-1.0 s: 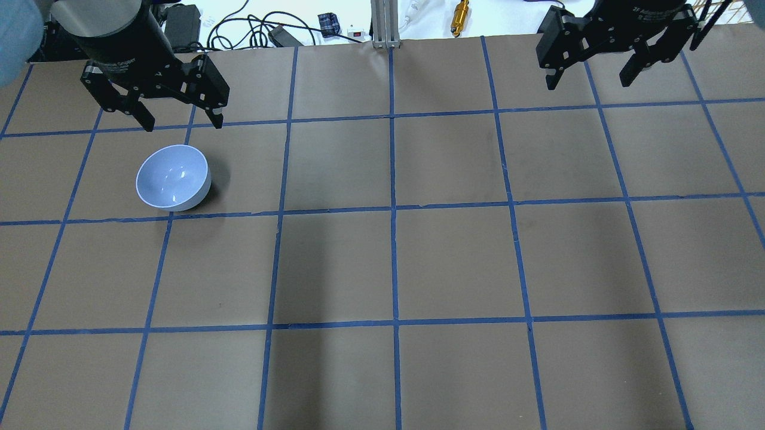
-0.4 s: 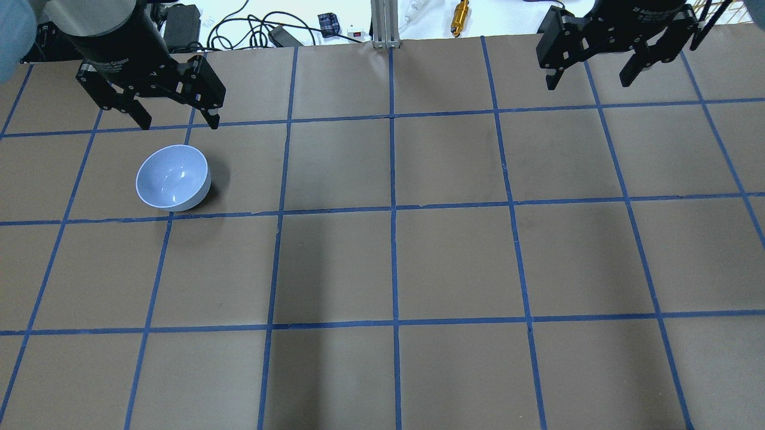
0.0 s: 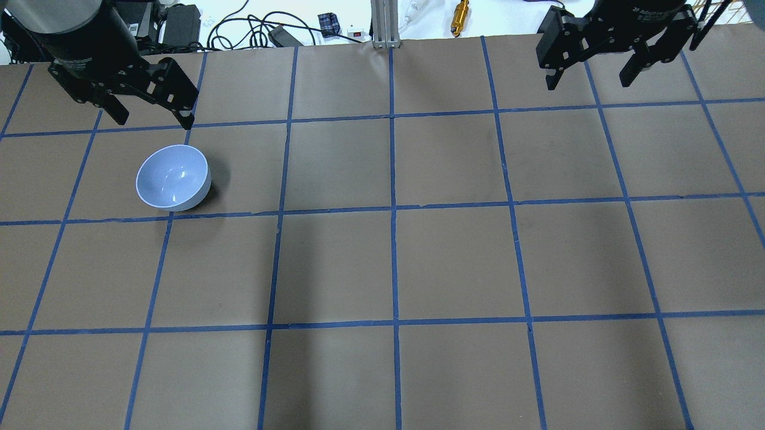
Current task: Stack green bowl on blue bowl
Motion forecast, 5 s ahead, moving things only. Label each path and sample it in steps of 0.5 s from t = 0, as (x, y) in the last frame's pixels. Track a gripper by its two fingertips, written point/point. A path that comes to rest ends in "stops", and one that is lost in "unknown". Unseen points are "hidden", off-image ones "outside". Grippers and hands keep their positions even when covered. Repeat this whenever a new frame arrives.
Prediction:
robot's left gripper: (129, 122)/(191, 125) (34, 130)/(84, 144) outside outside outside outside outside outside outside outside outside

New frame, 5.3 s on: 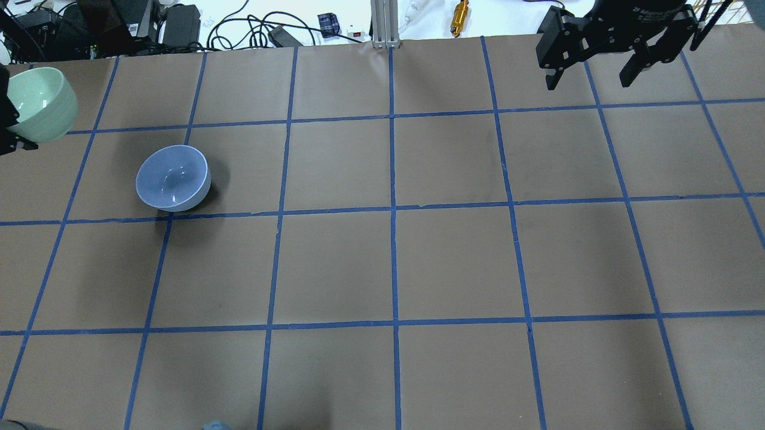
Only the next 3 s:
green bowl: (41, 105) (85, 127) (129, 149) (172, 171) stops
robot's left gripper: (35, 146)/(35, 150) (122, 159)/(122, 162) (165, 190)/(165, 193) (172, 201)/(172, 205) (163, 173)/(162, 206) (120, 128)/(123, 172) (132, 104)/(161, 139)

